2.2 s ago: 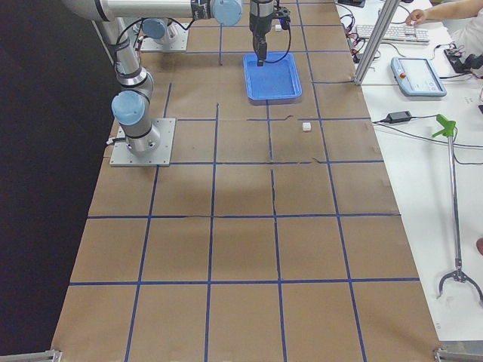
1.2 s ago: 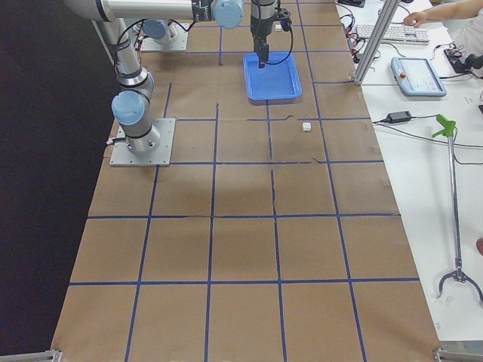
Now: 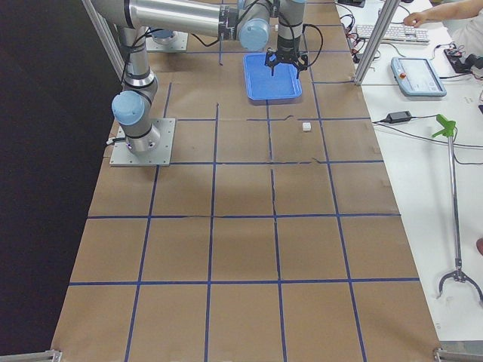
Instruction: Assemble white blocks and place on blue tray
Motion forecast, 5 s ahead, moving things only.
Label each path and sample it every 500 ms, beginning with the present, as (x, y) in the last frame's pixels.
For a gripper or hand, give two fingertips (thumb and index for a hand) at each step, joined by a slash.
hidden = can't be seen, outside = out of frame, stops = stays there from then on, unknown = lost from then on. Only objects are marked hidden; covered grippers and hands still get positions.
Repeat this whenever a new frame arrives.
small white block: hidden hidden (278, 28) (278, 28) (277, 31) (276, 42) (274, 54) (272, 65) (270, 68) (268, 72) (266, 75)
robot's left gripper: outside/(280, 9) (279, 11)/(280, 20) (278, 21)/(278, 30) (278, 25)/(277, 32) (278, 26)/(278, 29) (284, 27)/(281, 31) (283, 46)/(278, 49) (274, 64)/(268, 66) (271, 73)/(265, 74) (269, 75)/(263, 75) (269, 75)/(262, 76)
robot's right gripper: (275, 75)/(297, 78) (300, 84)/(323, 82) (316, 94)/(337, 91) (313, 105)/(333, 105) (302, 115)/(322, 115) (298, 121)/(317, 120) (298, 126)/(315, 124) (298, 128)/(314, 127) (301, 127)/(310, 127) (305, 125)/(312, 124) (309, 112)/(317, 111)

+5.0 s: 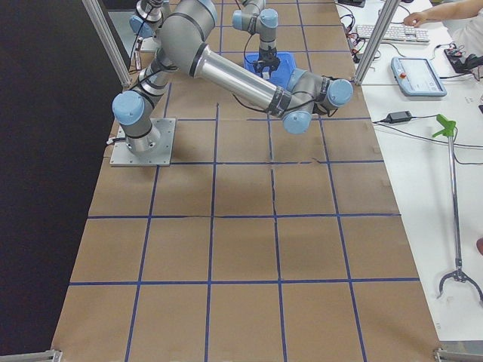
robot's left gripper: (269, 76)/(262, 76) (274, 64)/(258, 66) (268, 33)/(250, 36) (258, 9)/(241, 12) outside outside outside stops
robot's right gripper: (309, 112)/(317, 111) (297, 101)/(305, 101) (281, 95)/(288, 95) (275, 84)/(282, 84) (271, 72)/(278, 72) (270, 78)/(277, 78) (268, 81)/(275, 81) (265, 80)/(271, 81) stops

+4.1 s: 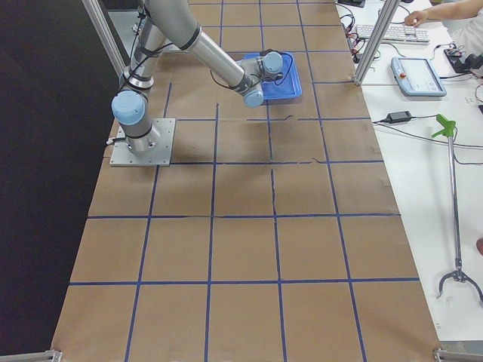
human hand: (412, 25)/(405, 23) (412, 23)/(404, 21) (412, 21)/(403, 19) (412, 19)/(403, 17) (413, 18)/(405, 15) (414, 17)/(407, 15) (415, 16)/(408, 16) (414, 15)/(407, 15) (413, 15)/(406, 14) stops
robot's right gripper: (263, 80)/(270, 80) (263, 80)/(269, 80) (263, 80)/(269, 80) (263, 80)/(269, 80) (263, 81)/(269, 81) (262, 82)/(269, 82) (261, 80)/(269, 81) (259, 76)/(275, 76) (271, 66)/(289, 68) (280, 63)/(298, 69) (278, 60)/(292, 72)

